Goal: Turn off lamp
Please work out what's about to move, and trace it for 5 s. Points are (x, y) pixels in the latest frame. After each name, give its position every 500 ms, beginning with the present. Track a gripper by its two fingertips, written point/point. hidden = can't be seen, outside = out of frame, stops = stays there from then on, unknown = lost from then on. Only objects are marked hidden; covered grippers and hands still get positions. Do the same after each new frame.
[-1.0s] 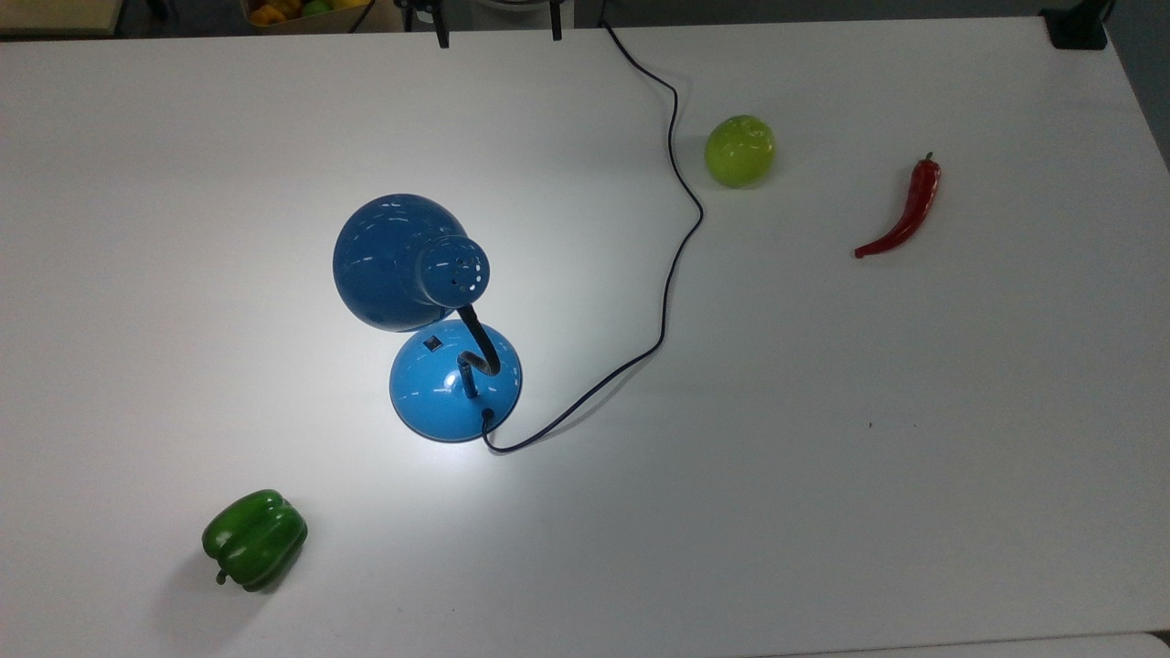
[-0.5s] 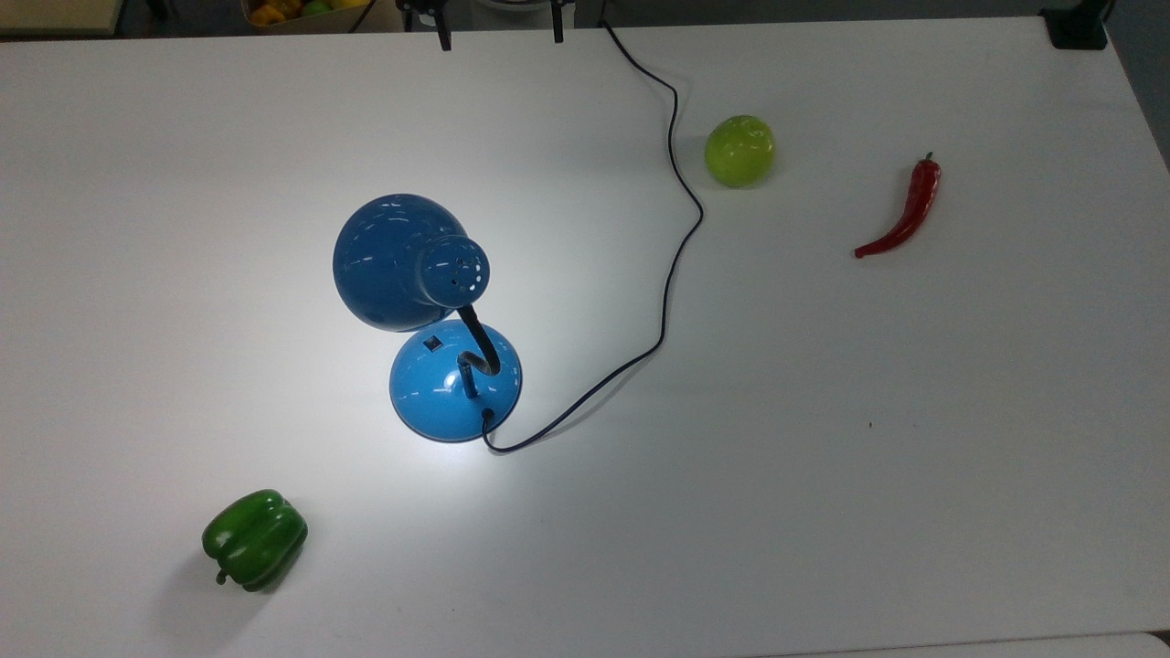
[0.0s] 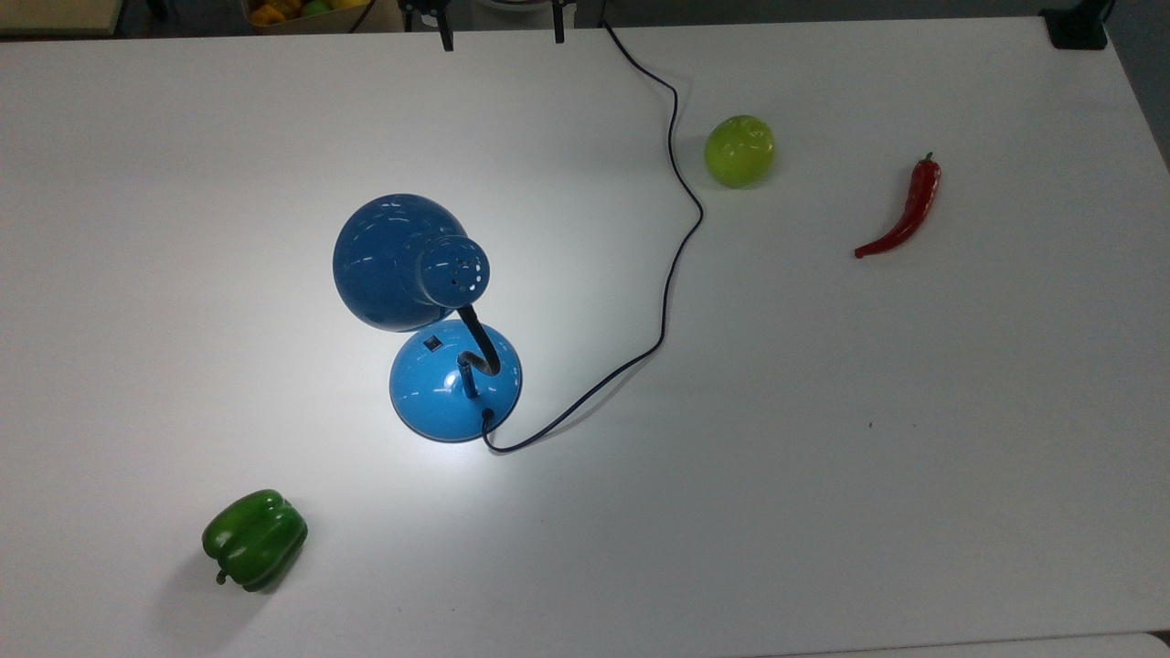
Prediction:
gripper: (450, 51)/(551, 47) (487, 64)/(520, 62) (505, 67)/(506, 67) (512, 84)/(513, 84) (469, 120)/(470, 120) (414, 165)/(415, 165) (388, 222)/(389, 222) (392, 272)/(392, 273) (394, 309)/(395, 309) (417, 351)/(418, 351) (427, 356)/(427, 357)

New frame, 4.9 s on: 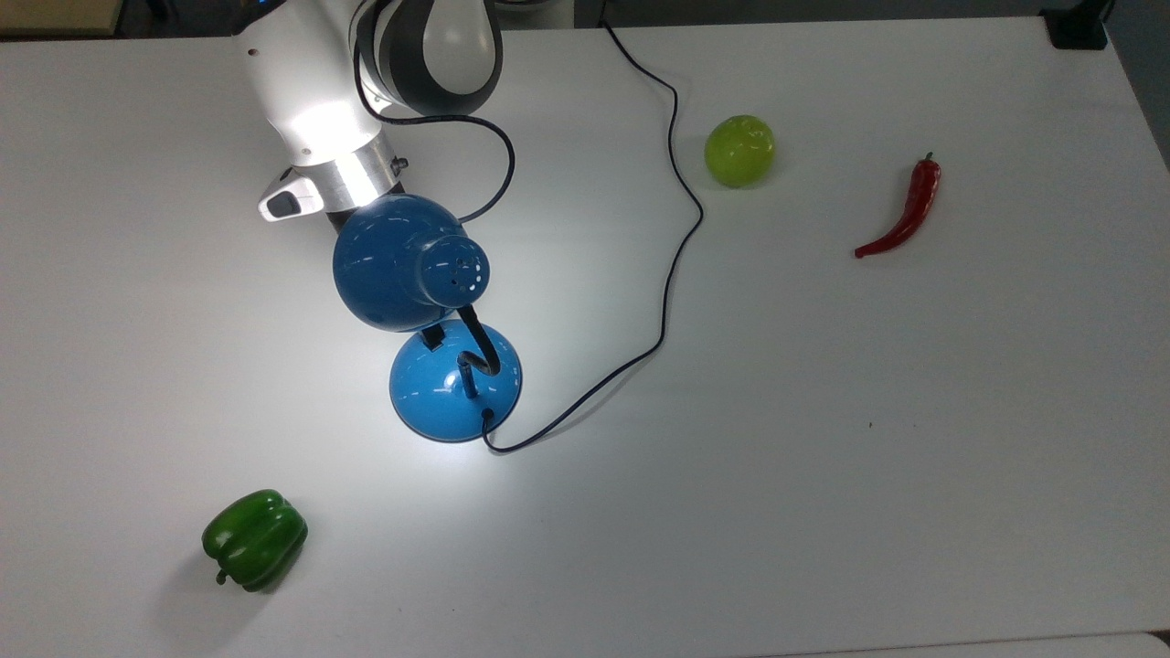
gripper: (427, 356)/(427, 356) (427, 357)/(427, 357) (427, 357)/(427, 357) (419, 356)/(419, 357) (403, 349)/(403, 349) (384, 292)/(386, 293) (327, 176)/(374, 178) (276, 68)/(346, 63) outside outside (444, 39)/(545, 47)

